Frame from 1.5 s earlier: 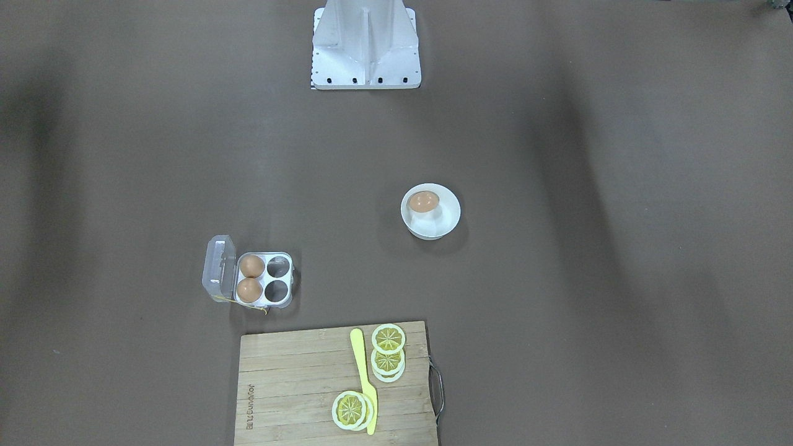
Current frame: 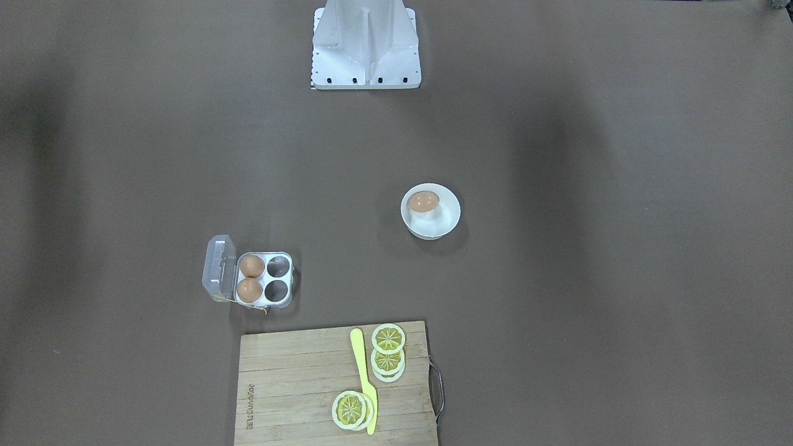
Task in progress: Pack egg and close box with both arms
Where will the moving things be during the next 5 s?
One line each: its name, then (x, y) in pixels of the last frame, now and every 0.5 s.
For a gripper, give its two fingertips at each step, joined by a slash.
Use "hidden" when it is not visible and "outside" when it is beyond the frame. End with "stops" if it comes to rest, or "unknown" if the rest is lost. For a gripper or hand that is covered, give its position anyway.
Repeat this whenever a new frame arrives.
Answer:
robot's left gripper: outside outside (787, 195)/(737, 180) (706, 221)/(654, 204) (634, 232)/(584, 210) (568, 244)/(521, 217) (532, 247)/(491, 215) (497, 248)/(461, 215) (468, 243)/(439, 212) (455, 239)/(430, 212) (453, 236)/(428, 209)

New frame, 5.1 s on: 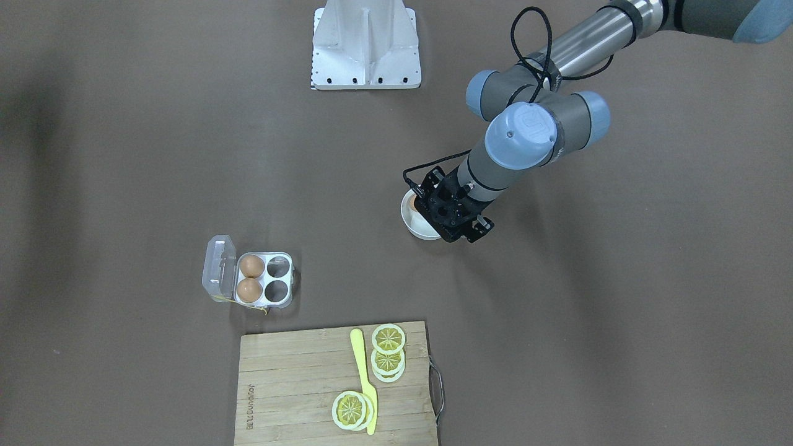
robot's left gripper: (453, 236)/(428, 208) (448, 229)/(423, 201) (442, 221)/(418, 194) (443, 217)/(420, 190) (441, 216)/(418, 189) (439, 215)/(417, 189) (436, 213)/(414, 186) (439, 217)/(416, 190) (444, 223)/(420, 196) stops

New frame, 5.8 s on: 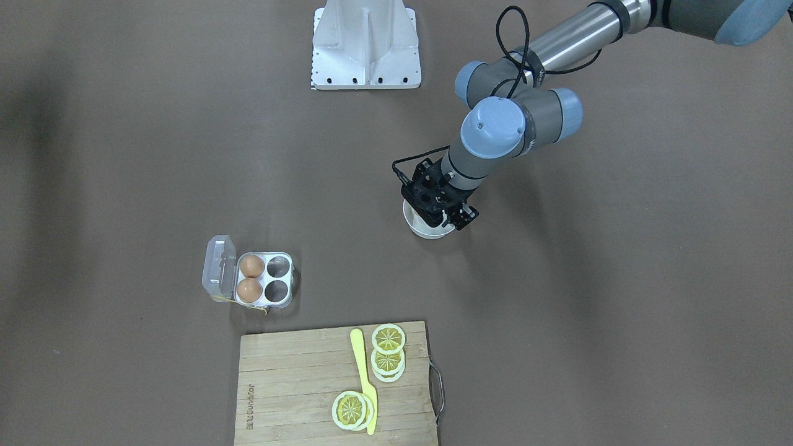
brown egg: hidden hidden hidden hidden hidden hidden (421, 206) (402, 204) hidden hidden (306, 259)
robot's left gripper: (443, 225)/(420, 199) (440, 222)/(417, 196) (442, 223)/(419, 198) (440, 222)/(421, 202) (438, 223)/(424, 208) (435, 219)/(420, 204) (431, 213)/(417, 197) (410, 211)/(394, 194) (368, 227)/(350, 210) (334, 256)/(315, 240) (319, 269)/(299, 253)

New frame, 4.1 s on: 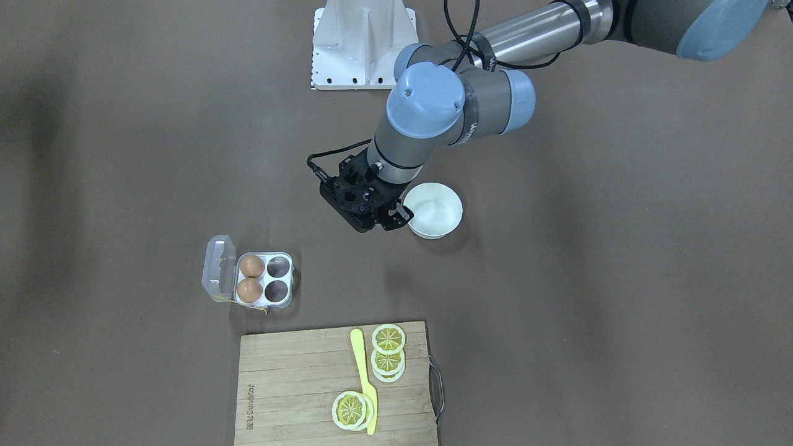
brown egg: hidden hidden (306, 259) (300, 253) (285, 248) (269, 243) (264, 246) (271, 259) stops
robot's left gripper: (356, 234)/(338, 217) (329, 262)/(309, 245) (317, 269)/(297, 254) (309, 260)/(291, 246) (295, 248)/(278, 234) (278, 244)/(262, 230) (275, 260)/(258, 246) (284, 272)/(266, 259) (292, 277)/(274, 265) (285, 272)/(267, 260) (283, 271)/(264, 259)

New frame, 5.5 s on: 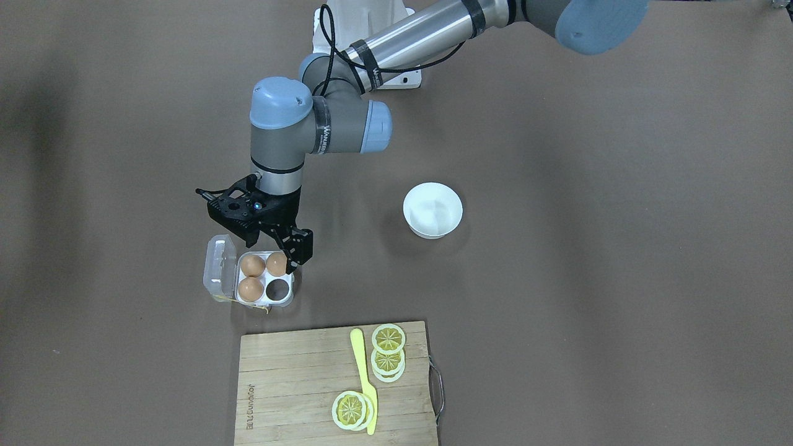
robot's left gripper: (288, 273)/(252, 249) (302, 265)/(263, 240) (377, 244)/(335, 219) (511, 208)/(465, 184) (633, 187)/(579, 167) (743, 174)/(687, 155) (783, 163)/(726, 144) outside/(751, 139) outside outside outside
robot's right gripper: outside outside outside outside outside outside (9, 163)/outside (52, 193)/(27, 203) (74, 203)/(54, 212) (101, 224)/(86, 231) (132, 270)/(127, 272)

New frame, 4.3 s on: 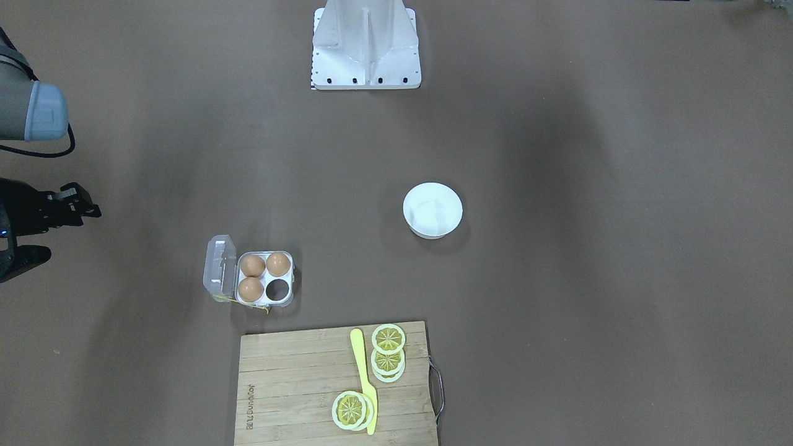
robot's right gripper: (88, 212)/(70, 220) (121, 251)/(112, 254) (143, 276)/(139, 278) (162, 267)/(158, 269) (186, 261)/(181, 263) (208, 258)/(204, 260) (229, 256)/(223, 259) (223, 264)/(199, 276) (131, 276)/(86, 294) (33, 279)/outside outside

